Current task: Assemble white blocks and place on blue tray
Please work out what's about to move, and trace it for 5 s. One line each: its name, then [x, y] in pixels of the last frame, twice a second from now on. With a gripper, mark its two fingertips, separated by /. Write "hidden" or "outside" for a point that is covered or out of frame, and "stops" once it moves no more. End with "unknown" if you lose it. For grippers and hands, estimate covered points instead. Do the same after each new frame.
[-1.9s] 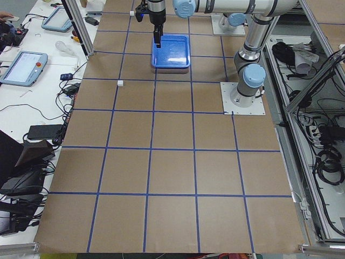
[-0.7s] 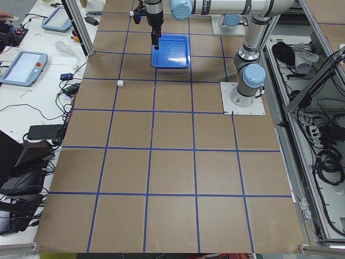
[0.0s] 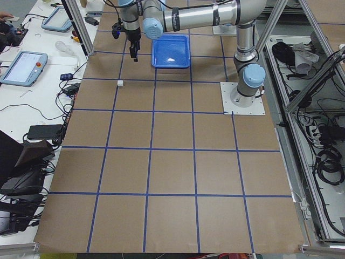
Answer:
white block: [120, 83] [120, 83] [120, 83] [120, 83] [120, 84] [129, 75] [139, 65] [149, 56] [161, 53] [167, 53] [170, 53]
left gripper: [135, 62]/[135, 56] [123, 75]/[123, 69] [121, 84]/[121, 79] [120, 87]/[120, 82] [120, 88]/[120, 83] [128, 79]/[129, 74] [138, 69]/[138, 65] [148, 59]/[148, 55] [160, 55]/[160, 52] [166, 55]/[166, 51] [169, 55]/[169, 52]
right gripper: outside [127, 6]/[138, 7] [126, 10]/[137, 12] [126, 11]/[135, 12] [127, 11]/[133, 11] [137, 13]/[143, 14] [149, 16]/[154, 16] [161, 18]/[166, 19] [165, 20]/[170, 20] stops

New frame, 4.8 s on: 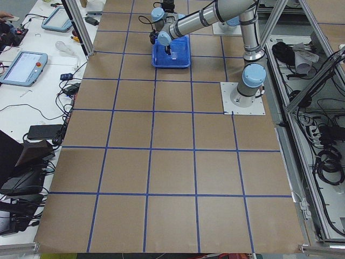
left gripper: [169, 55]/[169, 51] [170, 56]/[170, 52] [168, 57]/[168, 53] [164, 59]/[164, 54] [162, 61]/[162, 56] [163, 57]/[163, 53] [164, 58]/[164, 54] [166, 59]/[166, 55] stops
right gripper: [166, 21]/[171, 21] [166, 23]/[171, 23] [165, 27]/[170, 27] [164, 32]/[169, 32] [164, 38]/[169, 38] [167, 42]/[171, 42] [167, 44]/[172, 44] [168, 46]/[173, 46] [167, 46]/[173, 46] [164, 43]/[171, 43] [162, 40]/[170, 41]

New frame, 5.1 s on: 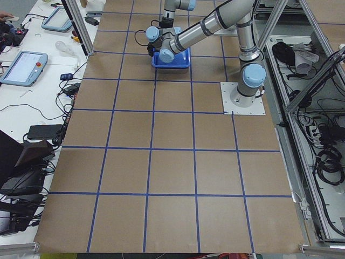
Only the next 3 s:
left gripper: [166, 60]/[166, 56] [165, 61]/[165, 56] [163, 57]/[162, 52] [161, 52]/[160, 48] [159, 48]/[158, 43] [161, 44]/[161, 39] [162, 44]/[162, 39]
right gripper: [161, 39]/[170, 40] [151, 19]/[163, 21] outside outside outside outside outside

